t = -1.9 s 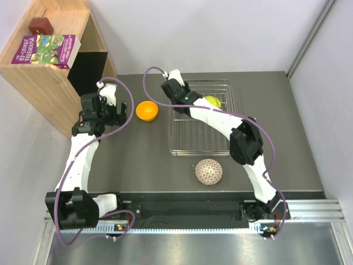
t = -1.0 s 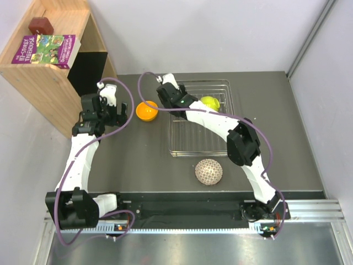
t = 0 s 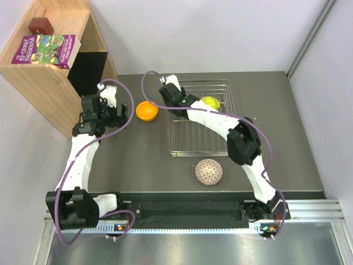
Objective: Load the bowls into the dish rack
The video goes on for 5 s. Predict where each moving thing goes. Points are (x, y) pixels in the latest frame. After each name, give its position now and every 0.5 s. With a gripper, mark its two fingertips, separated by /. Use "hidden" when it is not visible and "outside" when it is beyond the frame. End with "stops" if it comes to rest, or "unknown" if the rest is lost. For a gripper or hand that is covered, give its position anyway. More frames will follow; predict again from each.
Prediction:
orange bowl: (147, 111) (147, 111) (147, 111) (147, 111) (147, 111) (147, 111) (147, 111) (149, 112) (149, 112) (159, 103) (176, 106)
robot's left gripper: (108, 116)/(127, 119) (108, 116)/(127, 119) (108, 116)/(127, 119) (109, 116)/(128, 119) (112, 115)/(130, 117) (118, 108)/(135, 110) (135, 108)/(148, 110) (141, 112)/(143, 113) (142, 115)/(143, 115) (157, 95)/(157, 95) (170, 99)/(170, 99)
robot's right gripper: (174, 107)/(183, 104) (177, 109)/(186, 107) (173, 111)/(189, 105) (177, 106)/(193, 99) (176, 93)/(193, 82) (201, 91)/(217, 78) (206, 101)/(222, 88) (208, 101)/(224, 88) (201, 103)/(214, 93) (188, 100)/(193, 99) (192, 98)/(190, 101)

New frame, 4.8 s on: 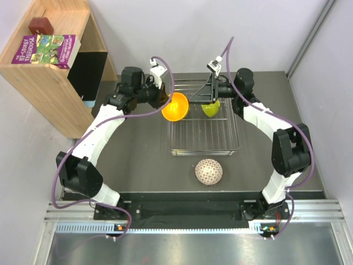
orange bowl: (175, 107) (178, 104) (180, 105) (180, 104) (180, 107) (180, 109) (183, 108) (193, 104) (203, 104) (213, 110) (219, 119)
robot's left gripper: (170, 99)/(170, 100) (173, 97)/(174, 97) (174, 97)/(174, 97) (176, 96)/(176, 97) (175, 95)/(178, 97) (170, 89)/(184, 102) (152, 82)/(167, 90) (141, 87)/(157, 93) (137, 90)/(153, 97) (133, 95)/(150, 103) (130, 99)/(148, 107)
robot's right gripper: (190, 99)/(189, 101) (191, 99)/(190, 102) (188, 103)/(188, 108) (186, 104)/(185, 108) (186, 104)/(185, 108) (185, 109)/(185, 113) (187, 108)/(190, 111) (193, 104)/(200, 105) (203, 106)/(214, 103) (209, 114)/(220, 107) (217, 120)/(228, 112)

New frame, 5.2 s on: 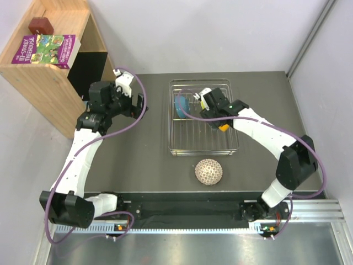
orange bowl: (220, 121) (220, 125) (220, 125) (220, 125) (219, 126) (219, 129) (218, 127) stops
robot's left gripper: (130, 99)/(147, 107) (128, 101)/(146, 109) (128, 102)/(146, 110) (128, 102)/(146, 110) (128, 103)/(145, 111) (128, 103)/(145, 111) (128, 103)/(145, 111) (127, 103)/(145, 111) (129, 112)/(146, 124) (159, 136)/(169, 151) (184, 154)/(190, 171)
robot's right gripper: (216, 124)/(227, 115) (216, 129)/(225, 119) (216, 131)/(224, 120) (217, 131)/(224, 120) (215, 132)/(223, 119) (211, 138)/(220, 122) (213, 134)/(222, 118) (215, 127)/(224, 111) (207, 124)/(219, 108) (239, 107)/(259, 95) (251, 110)/(272, 102)

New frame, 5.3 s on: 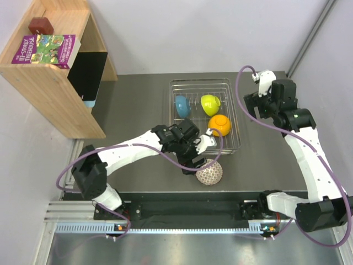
blue bowl: (183, 107) (183, 106) (183, 104) (184, 102) (185, 99) stops
orange bowl: (220, 125) (220, 125) (220, 123) (221, 121) (221, 117) stops
lime green bowl: (210, 105) (211, 104) (211, 103) (212, 101) (213, 98) stops
wire dish rack: (204, 116) (204, 116) (205, 114) (206, 112) (206, 109) stops
robot's left gripper: (189, 158)/(195, 174) (194, 159)/(199, 174) (197, 158)/(202, 171) (202, 155)/(207, 168) (209, 151)/(213, 164) (203, 155)/(206, 166) (202, 156)/(205, 163) (202, 158)/(204, 164) (203, 161)/(204, 163) stops

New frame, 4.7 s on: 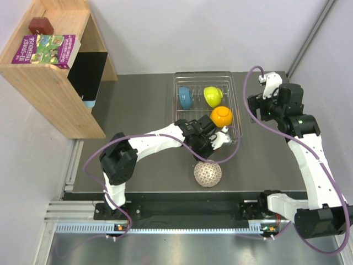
brown and white lattice-patterned bowl: (207, 173) (206, 171) (210, 155) (199, 122) (201, 116) (203, 113) stops
robot's left gripper: (205, 162)/(205, 162) (204, 159)/(204, 159) (207, 141)/(207, 141) (194, 111)/(194, 111) (194, 104)/(194, 104) (197, 102)/(197, 102) (199, 100)/(199, 100) (199, 100)/(199, 100) (199, 100)/(199, 100) (199, 100)/(200, 101) (198, 96)/(203, 106)
robot's right gripper: (250, 111)/(270, 105) (248, 108)/(267, 102) (241, 105)/(260, 98) (224, 106)/(237, 101) (215, 108)/(222, 108) (211, 109)/(217, 110) (206, 112)/(210, 115) (206, 113)/(207, 115) stops

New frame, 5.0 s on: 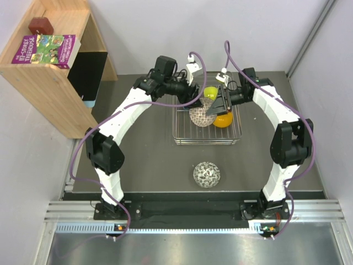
brown and white lattice-patterned bowl: (203, 112) (203, 114) (205, 113) (208, 113) (208, 113) (207, 112) (205, 112) (203, 113) (202, 115) (201, 116) (200, 118)
robot's left gripper: (199, 97)/(203, 105) (192, 88)/(202, 100) (174, 85)/(185, 94) (159, 90)/(173, 99) (147, 98)/(162, 107) (138, 104)/(153, 113) (135, 109)/(150, 117) (133, 108)/(149, 117) stops
robot's right gripper: (205, 114)/(206, 116) (205, 116)/(208, 118) (205, 116)/(210, 117) (208, 116)/(216, 115) (201, 117)/(212, 112) (201, 113)/(212, 105) (200, 118)/(208, 108) (199, 119)/(206, 108) (197, 121)/(204, 110) (197, 122)/(204, 111) (196, 128)/(204, 112)

